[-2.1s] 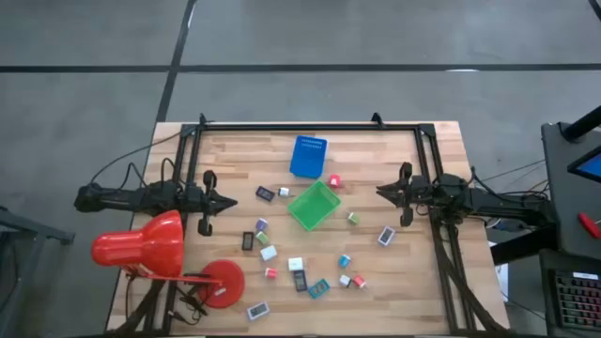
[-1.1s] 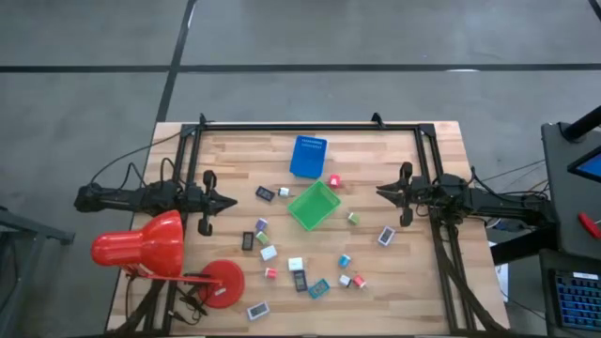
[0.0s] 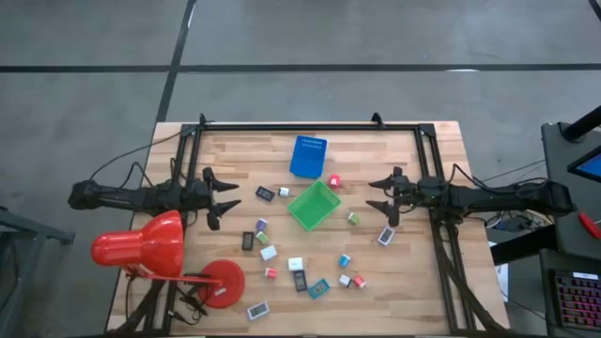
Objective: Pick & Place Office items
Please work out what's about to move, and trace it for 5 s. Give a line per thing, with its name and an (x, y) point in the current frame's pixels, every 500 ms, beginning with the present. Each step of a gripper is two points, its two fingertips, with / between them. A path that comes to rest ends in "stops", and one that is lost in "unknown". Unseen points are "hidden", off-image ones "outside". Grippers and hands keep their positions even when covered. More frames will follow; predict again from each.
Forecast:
robot's right gripper: (365, 202)/(368, 186) (358, 209)/(361, 194) (358, 224)/(362, 208) (354, 227)/(360, 211) (351, 229)/(357, 214) (350, 227)/(356, 214) (352, 224)/(355, 216) (352, 224)/(355, 217) (352, 224)/(355, 218) (353, 225)/(355, 219) (349, 228)/(351, 222)

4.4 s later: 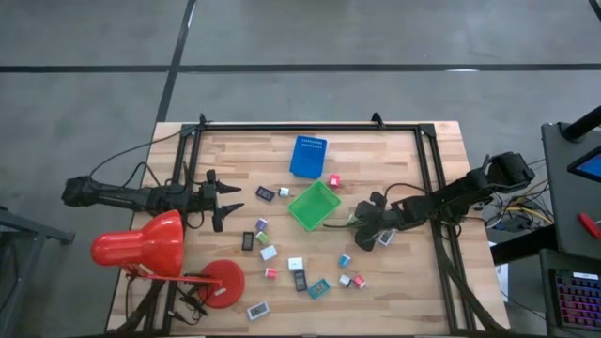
green and white stamp: (353, 220) (351, 223) (344, 223) (341, 210) (333, 192) (325, 176) (317, 165) (310, 156) stops
robot's left gripper: (241, 189)/(244, 203) (241, 189)/(244, 203) (241, 189)/(244, 203) (242, 186)/(244, 200) (239, 180)/(242, 195) (236, 175)/(240, 191) (240, 177)/(244, 193) stops
robot's right gripper: (353, 225)/(355, 219) (350, 228)/(352, 222) (342, 229)/(343, 222) (341, 215)/(342, 208) (330, 197)/(330, 190) (317, 178)/(318, 171) (312, 162)/(314, 156) (308, 158)/(310, 153) (310, 161)/(311, 156) stops

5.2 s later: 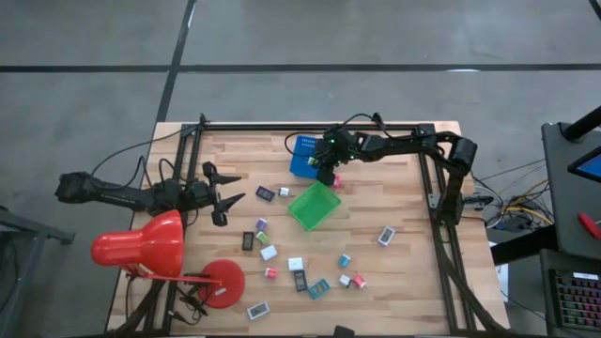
robot's left gripper: (241, 178)/(245, 194) (241, 178)/(245, 194) (242, 179)/(245, 194) (242, 179)/(245, 194) (242, 179)/(245, 194) (242, 179)/(246, 195) (243, 180)/(246, 195) (243, 180)/(246, 195) (248, 188)/(250, 203) (260, 197)/(262, 211) (266, 200)/(267, 214)
robot's right gripper: (312, 166)/(314, 161) (309, 163)/(311, 158) (309, 165)/(310, 160) (310, 165)/(311, 160) (309, 166)/(312, 156) (301, 161)/(303, 151) (290, 172)/(289, 160) (313, 195)/(313, 181) (326, 208)/(328, 194) (328, 208)/(329, 195) (333, 210)/(334, 197)

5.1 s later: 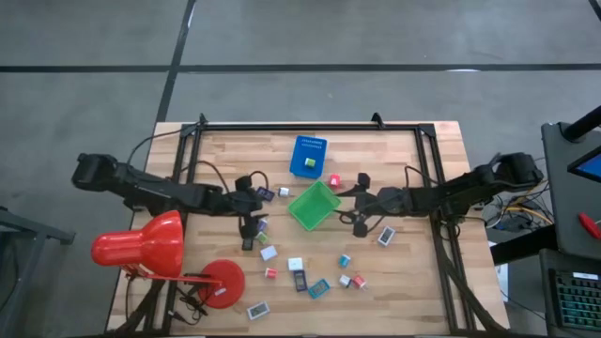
black rectangular ink pad: (265, 193) (265, 193) (265, 193) hidden hidden hidden hidden hidden hidden (279, 193) (293, 198)
robot's left gripper: (266, 199)/(268, 213) (267, 192)/(269, 206) (266, 187)/(266, 201) (266, 186)/(264, 199) (264, 188)/(263, 201) (265, 187)/(264, 198) (265, 189)/(265, 196) (265, 189)/(265, 196) (268, 189)/(268, 196) (277, 185)/(278, 192) (290, 191)/(290, 198)

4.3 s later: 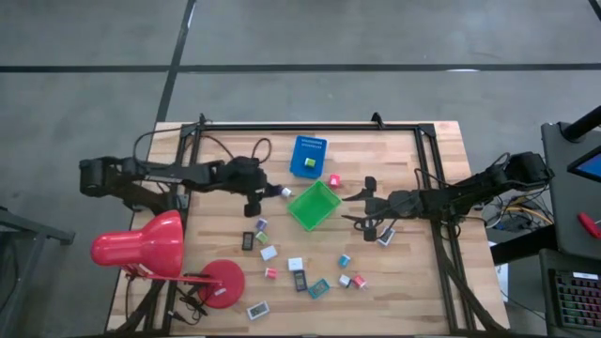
black rectangular ink pad: (273, 191) (287, 196) (301, 201) (310, 204) (308, 203) (307, 206) (308, 210) stops
robot's left gripper: (273, 188)/(273, 194) (283, 187)/(283, 194) (301, 196)/(301, 203) (312, 202)/(311, 209) (307, 199)/(307, 206) (307, 203)/(306, 209) (307, 205)/(307, 214) (311, 202)/(310, 213) (317, 195)/(316, 206) (293, 188)/(293, 200) (277, 184)/(279, 196)

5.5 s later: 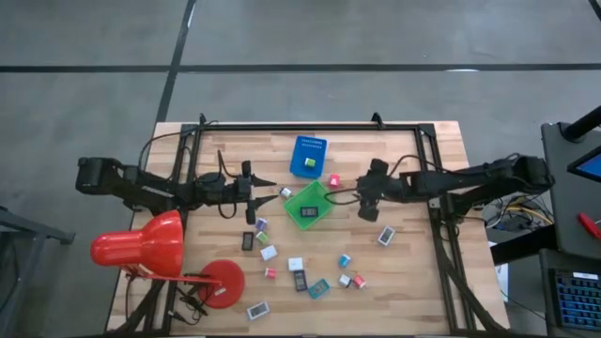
robot's right gripper: (353, 193)/(356, 181) (345, 190)/(347, 178) (341, 193)/(342, 184) (340, 193)/(340, 193) (333, 194)/(333, 194) (337, 182)/(337, 182) (343, 177)/(343, 177) (340, 175)/(340, 174) (333, 176)/(338, 166) stops

